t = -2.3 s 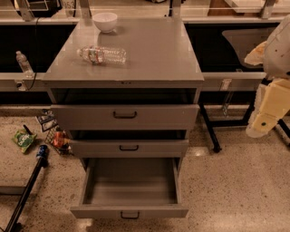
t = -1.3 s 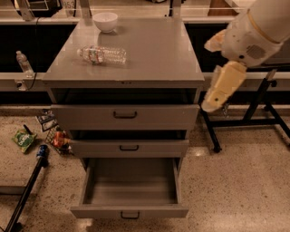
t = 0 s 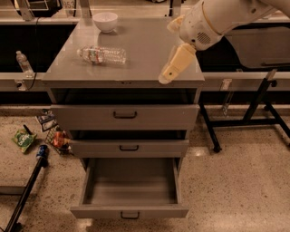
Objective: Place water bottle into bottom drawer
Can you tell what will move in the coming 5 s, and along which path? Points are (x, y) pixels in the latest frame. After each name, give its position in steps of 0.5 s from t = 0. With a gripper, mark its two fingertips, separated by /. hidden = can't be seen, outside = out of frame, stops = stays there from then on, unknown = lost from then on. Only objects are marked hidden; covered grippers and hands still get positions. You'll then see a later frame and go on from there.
clear plastic water bottle: (102, 55) (102, 55) (102, 55) (102, 55) (102, 55) (102, 55) (104, 53) (107, 49) (121, 37) (142, 19) (159, 12)
robot gripper with yellow fingers: (162, 81)/(169, 28) (156, 73)/(167, 29) (150, 66)/(164, 30) (136, 67)/(151, 35) (124, 66)/(139, 36) (114, 65)/(128, 37) (114, 61)/(124, 40) (117, 55)/(123, 42) (133, 45)/(139, 31) (155, 29)/(163, 13) (170, 26)/(180, 6)

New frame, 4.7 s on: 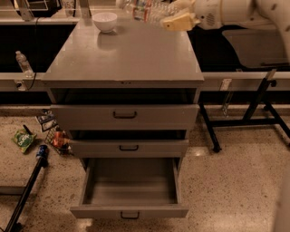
clear plastic water bottle: (151, 11) (159, 28) (159, 76) (152, 101) (144, 120) (137, 135) (130, 153) (129, 158) (126, 163) (124, 169) (122, 177)
robot gripper with yellow fingers: (162, 23)/(171, 5) (171, 41)/(180, 22) (171, 88)/(179, 69) (164, 112)/(170, 94) (155, 130)/(161, 114) (147, 145)/(152, 131) (141, 161)/(144, 147) (139, 165)/(142, 152) (136, 169)/(139, 157) (134, 175)/(136, 162) (132, 183)/(133, 170)

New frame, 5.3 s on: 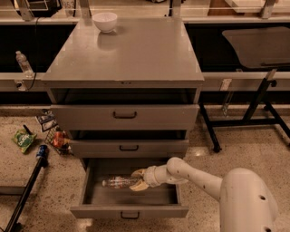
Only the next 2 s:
clear plastic water bottle: (121, 183) (123, 185) (124, 188) (129, 191) (138, 198)
robot gripper with yellow fingers: (130, 188)/(132, 175) (131, 190)/(133, 178) (132, 193)/(135, 181) (135, 196)/(139, 180) (138, 203)/(147, 173)

